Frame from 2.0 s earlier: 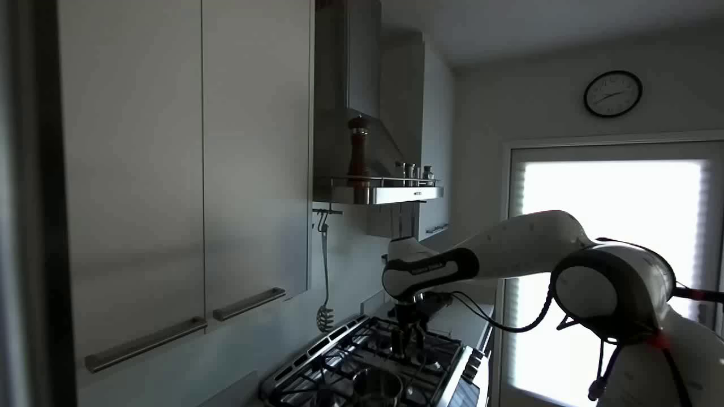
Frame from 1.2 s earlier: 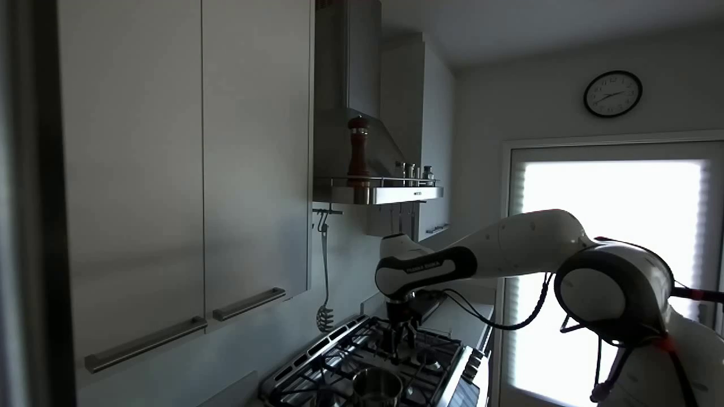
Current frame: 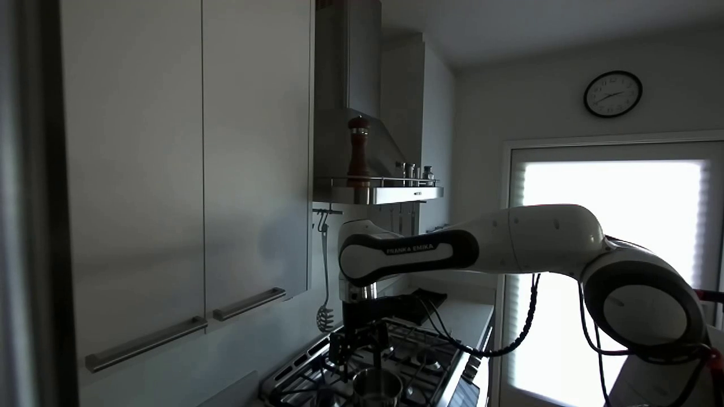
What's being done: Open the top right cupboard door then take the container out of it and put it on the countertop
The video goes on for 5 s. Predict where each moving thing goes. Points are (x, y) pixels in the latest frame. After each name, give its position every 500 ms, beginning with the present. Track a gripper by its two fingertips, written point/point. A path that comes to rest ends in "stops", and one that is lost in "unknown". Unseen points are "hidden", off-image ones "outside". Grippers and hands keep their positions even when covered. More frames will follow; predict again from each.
white cupboard door: (258, 156) (258, 156) (258, 156) (258, 156) (258, 156) (258, 156) (258, 156) (258, 156) (259, 156) (264, 158) (274, 159)
gripper: (377, 368)/(346, 380) (372, 352)/(338, 360) (346, 344)/(306, 341) (312, 343)/(273, 330) (305, 343)/(266, 328) (283, 334)/(250, 310) (269, 331)/(242, 302) (262, 336)/(237, 306) (264, 338)/(239, 309) (284, 335)/(256, 310) (306, 333)/(273, 314)

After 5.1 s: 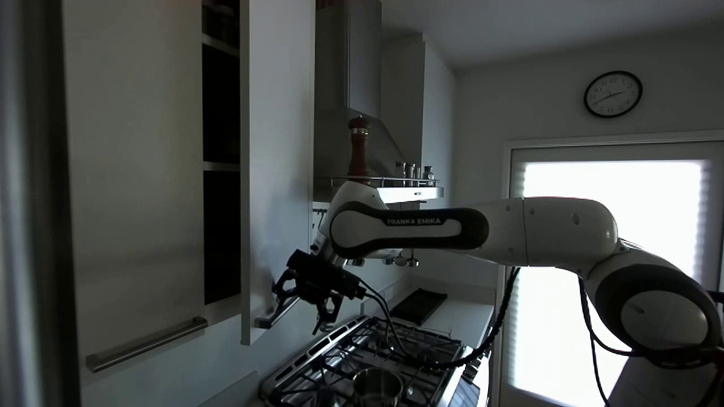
white cupboard door: (277, 159) (288, 162) (288, 162) (298, 164) (312, 164) (326, 161) (331, 158) (338, 156) (343, 154) stops
gripper: (313, 332)/(279, 315) (330, 328)/(295, 316) (330, 327)/(294, 314) (335, 320)/(301, 310) (351, 312)/(321, 305) (361, 309)/(332, 304) (364, 307)/(338, 302) (367, 306)/(342, 299) (374, 294)/(350, 282) (380, 285)/(358, 271) (394, 288)/(371, 273)

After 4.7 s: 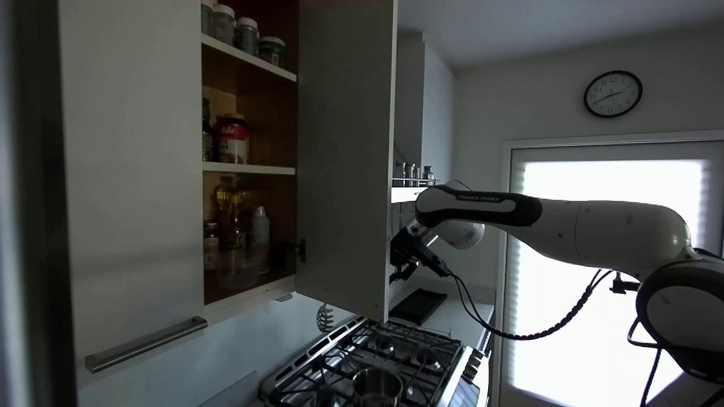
gripper: (385, 284)/(363, 269) (396, 289)/(374, 273) (403, 289)/(380, 276) (433, 291)/(411, 286) (440, 293)/(422, 292) (433, 286)/(419, 289) (425, 282)/(412, 288) (406, 270)/(398, 281) (366, 254)/(359, 270) (324, 246)/(314, 263) (305, 241)/(292, 258)

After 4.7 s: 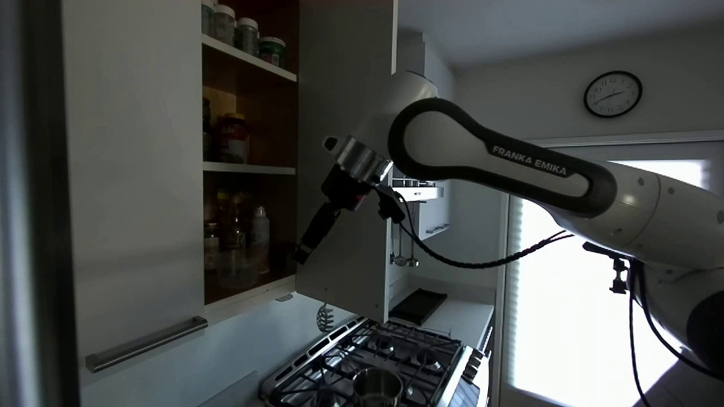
gripper: (311, 242)/(299, 260) (304, 240)/(291, 256) (298, 244)/(283, 261) (278, 244)/(258, 263) (257, 241)/(241, 265) (250, 240)/(239, 264) (246, 239)/(237, 265) (243, 242)/(238, 270) (244, 247)/(243, 275) (243, 253)/(246, 281) (235, 254)/(237, 283)

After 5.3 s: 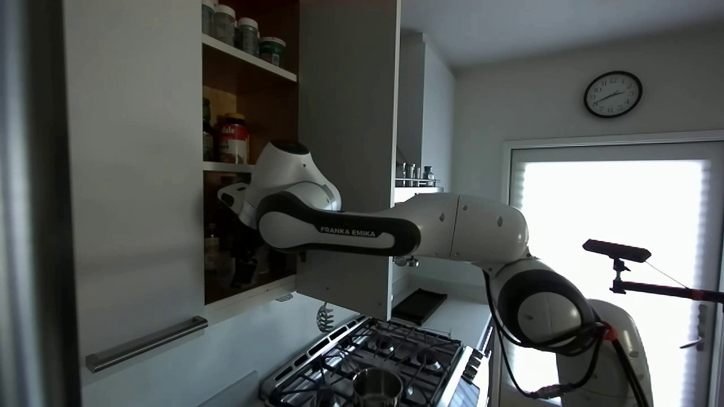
gripper: (235, 256)/(236, 285) (234, 263)/(235, 278) (232, 241)/(230, 269) (233, 247)/(232, 275) (236, 258)/(235, 270) (239, 268)/(239, 268) (242, 254)/(241, 260) (239, 249)/(237, 272) (237, 254)/(235, 278) (236, 268)/(236, 276) (240, 274)/(239, 276)

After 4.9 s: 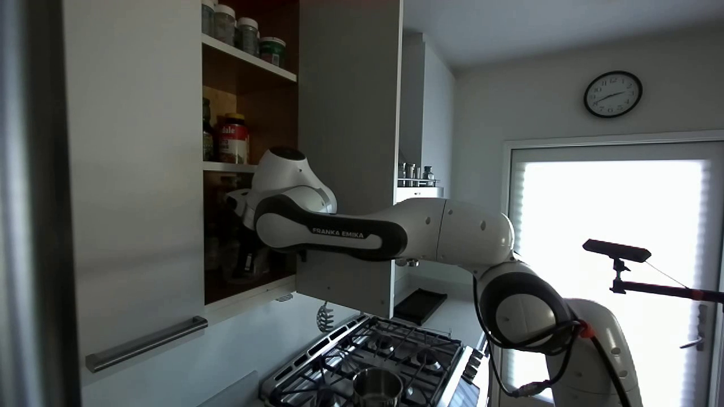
clear plastic container: (243, 263) (246, 252) (247, 255) (262, 276) (275, 308) (288, 355) hidden hidden hidden hidden hidden
gripper: (239, 274)/(238, 276) (239, 264)/(239, 266) (240, 265)/(239, 267) (252, 287)/(251, 289) (261, 316)/(259, 318) (269, 361)/(268, 363) outside outside outside outside outside

